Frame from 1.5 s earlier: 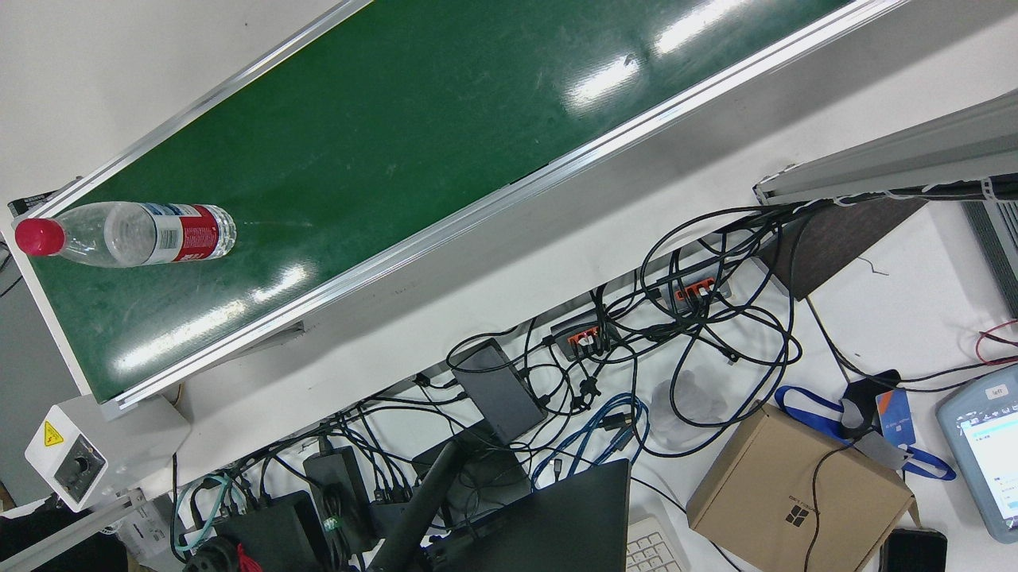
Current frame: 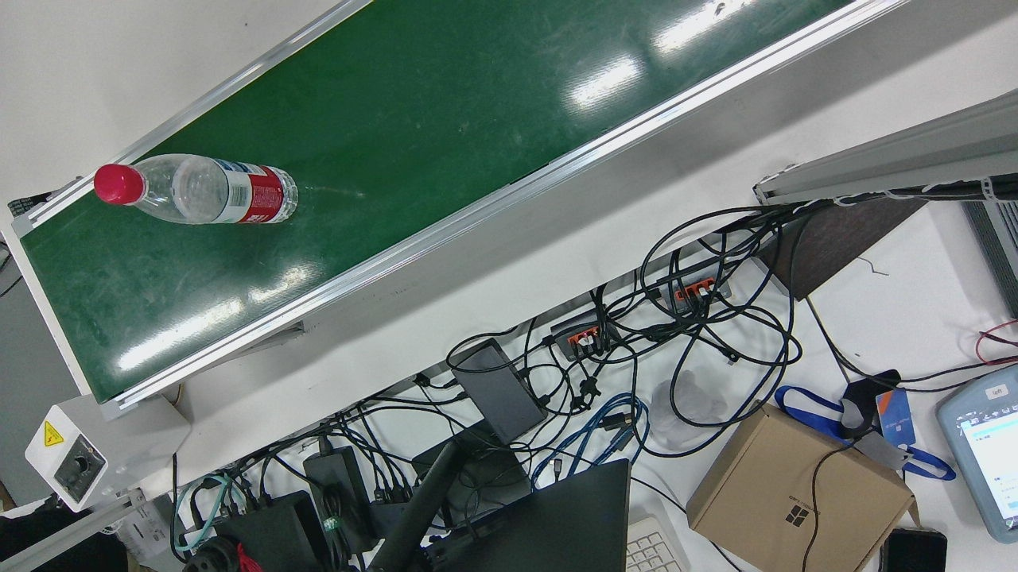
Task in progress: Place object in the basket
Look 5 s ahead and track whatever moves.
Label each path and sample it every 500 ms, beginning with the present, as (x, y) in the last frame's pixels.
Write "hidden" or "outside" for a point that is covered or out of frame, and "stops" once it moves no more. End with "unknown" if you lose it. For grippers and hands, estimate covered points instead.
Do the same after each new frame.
clear plastic water bottle with red cap and label: (199, 191) (226, 174) (253, 157) (281, 140) (311, 121) (341, 102) (371, 83) (405, 62) (438, 42) (470, 25) (504, 8)

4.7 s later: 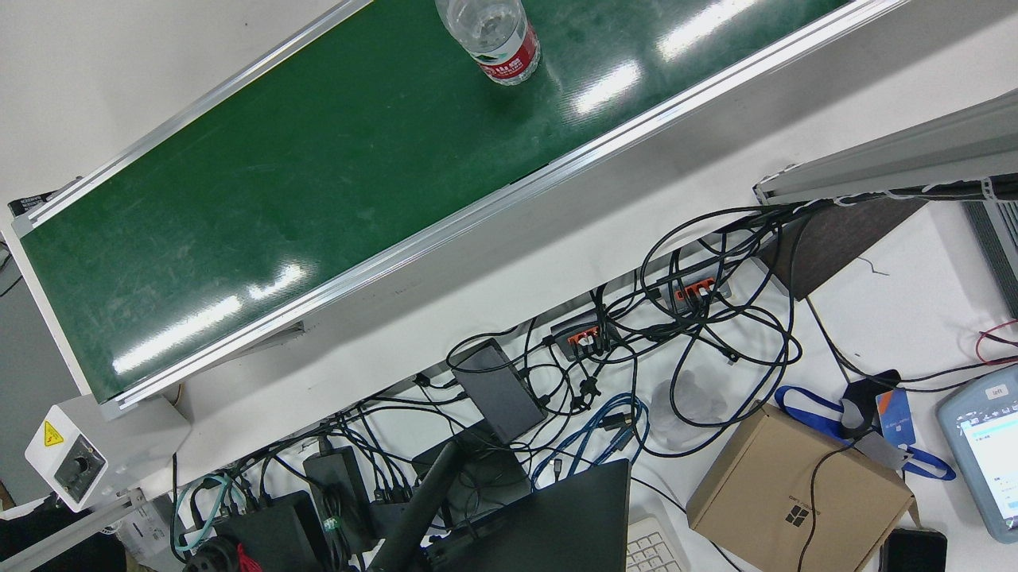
clear plastic water bottle with red cap and label: (485, 16) (521, 0) (555, 0) (589, 0) hidden hidden hidden hidden hidden hidden hidden

